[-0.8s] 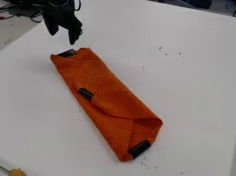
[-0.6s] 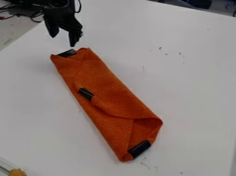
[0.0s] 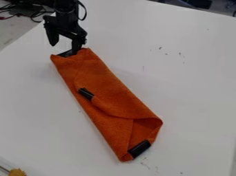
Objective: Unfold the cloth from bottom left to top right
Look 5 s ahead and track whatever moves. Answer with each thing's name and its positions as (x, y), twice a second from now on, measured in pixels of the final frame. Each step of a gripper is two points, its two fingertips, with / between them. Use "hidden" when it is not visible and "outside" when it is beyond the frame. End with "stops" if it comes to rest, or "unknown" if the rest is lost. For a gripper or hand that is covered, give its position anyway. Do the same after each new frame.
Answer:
orange cloth: (108, 103) (108, 103) (108, 103) (108, 103) (105, 102) (105, 102) (105, 101) (105, 100) (112, 100) (122, 99) (129, 98)
black robot gripper: (53, 46)/(74, 54) (50, 77)/(79, 82) (60, 89)/(88, 93) (68, 90)/(95, 95) (78, 95)/(90, 98) (81, 97)/(90, 98) (86, 93)/(93, 94) (97, 85)/(103, 87) (117, 82)/(123, 84) (139, 80)/(145, 82) (154, 77)/(160, 79)

